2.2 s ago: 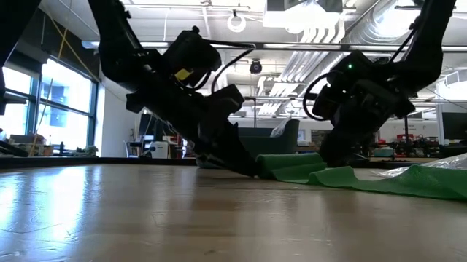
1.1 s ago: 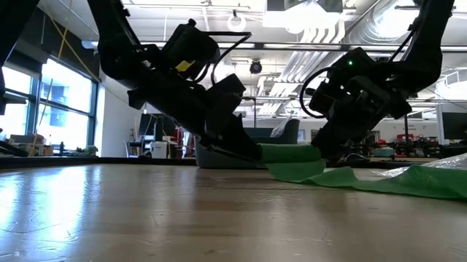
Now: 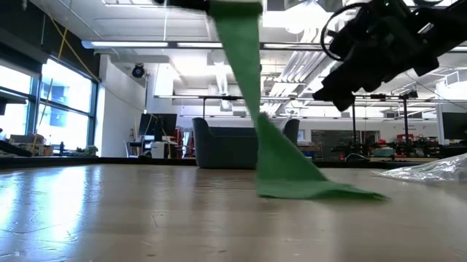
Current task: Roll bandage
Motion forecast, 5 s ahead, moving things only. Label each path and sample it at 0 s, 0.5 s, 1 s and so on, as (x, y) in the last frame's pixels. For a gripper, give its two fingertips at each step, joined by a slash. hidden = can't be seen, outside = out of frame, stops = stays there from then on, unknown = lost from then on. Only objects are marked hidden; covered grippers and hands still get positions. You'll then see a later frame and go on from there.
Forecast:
green bandage: (269, 131) (271, 55) (305, 39) (289, 65) (219, 135) (202, 139) (202, 138) (230, 127) (257, 116) (272, 103) (269, 86)
robot's left gripper: (213, 13)/(213, 13) outside outside outside (181, 34)/(181, 35) (167, 53)/(167, 53) (169, 59)/(169, 59) (169, 59)/(169, 59) (168, 63)/(168, 63) (168, 97)/(168, 97) (180, 119)/(180, 119)
robot's right gripper: (320, 85)/(312, 97) (320, 90)/(313, 100) (333, 86)/(326, 97) (333, 76)/(327, 87) (336, 77)/(328, 88) (312, 115)/(295, 122) (304, 162)/(280, 163) (295, 184)/(283, 185) (319, 122)/(319, 122) outside outside

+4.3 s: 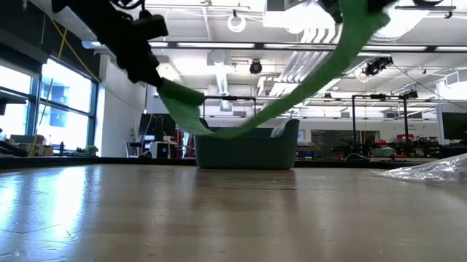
green bandage: (274, 109) (270, 92) (267, 76) (269, 64) (274, 55) (243, 40) (287, 55) (309, 62) (327, 40) (330, 25) (325, 36)
robot's left gripper: (164, 84)/(164, 85) (172, 104)/(172, 104) (194, 136)/(195, 136) (216, 148)/(216, 148) (220, 124)/(220, 124) (183, 103)/(183, 103) (234, 133)/(234, 133) (260, 148)/(260, 148) (283, 117)/(283, 117) (301, 94)/(301, 94) (281, 107)/(281, 107)
robot's right gripper: (367, 15)/(366, 15) outside outside outside outside outside outside outside outside outside outside

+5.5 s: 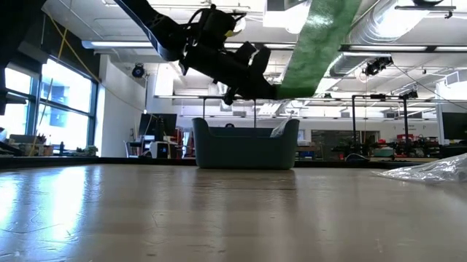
green bandage: (323, 29) (331, 29) (385, 18) hidden (366, 4) (346, 17) (301, 71) (259, 89) (239, 74) (257, 70) (262, 69)
robot's left gripper: (276, 95)/(276, 95) (295, 98)/(295, 98) (355, 86)/(355, 86) outside outside outside outside outside outside outside outside
robot's right gripper: outside outside outside outside (351, 9)/(351, 9) (347, 90)/(347, 90) (369, 114)/(369, 114) (384, 146)/(380, 147) outside outside outside

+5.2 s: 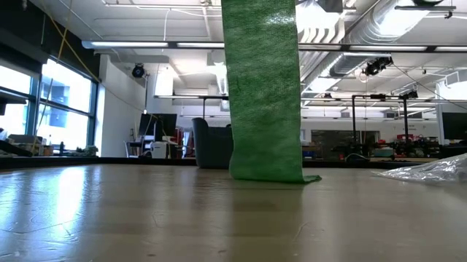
green bandage: (263, 69) (257, 69) (259, 73) (271, 73) (312, 79) (311, 80) (308, 79) (304, 79) (299, 80) (286, 65) (292, 31)

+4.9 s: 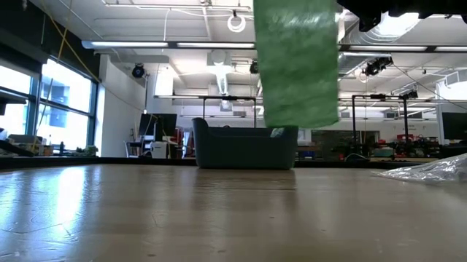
green bandage: (295, 15) (281, 98) (214, 148) (199, 153) (195, 154) (264, 139) (269, 101) (255, 58) (247, 60) (242, 73) (243, 55)
robot's left gripper: outside outside (211, 73)/(211, 73) (192, 102)/(193, 102) (193, 102)/(193, 102) (186, 106)/(186, 106) (196, 104)/(197, 104) (212, 82)/(212, 82) (217, 44)/(217, 44) (192, 67)/(192, 66) (183, 70)/(183, 69)
robot's right gripper: outside outside/(334, 12) (326, 69)/(309, 80) (257, 126)/(240, 127) (241, 182)/(235, 180) (316, 148)/(316, 148) (326, 28)/(326, 28) outside (267, 28)/(267, 28) (264, 63)/(264, 63) outside

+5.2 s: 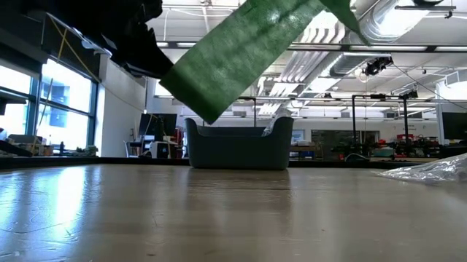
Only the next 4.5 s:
green bandage: (244, 45) (245, 46) (248, 33) (251, 7) (247, 24) (231, 26) (205, 26) (190, 61) (173, 60) (166, 98)
robot's left gripper: (182, 79)/(182, 79) (196, 73)/(196, 73) (206, 57)/(206, 57) (210, 25)/(210, 25) (210, 50)/(210, 50) (203, 46)/(203, 46) outside (129, 32)/(128, 31) (127, 10)/(126, 8) (152, 17)/(152, 16)
robot's right gripper: outside (297, 1)/(297, 1) outside outside outside outside (269, 63)/(269, 63) (269, 93)/(269, 93) (240, 102)/(239, 103) (255, 119)/(253, 120)

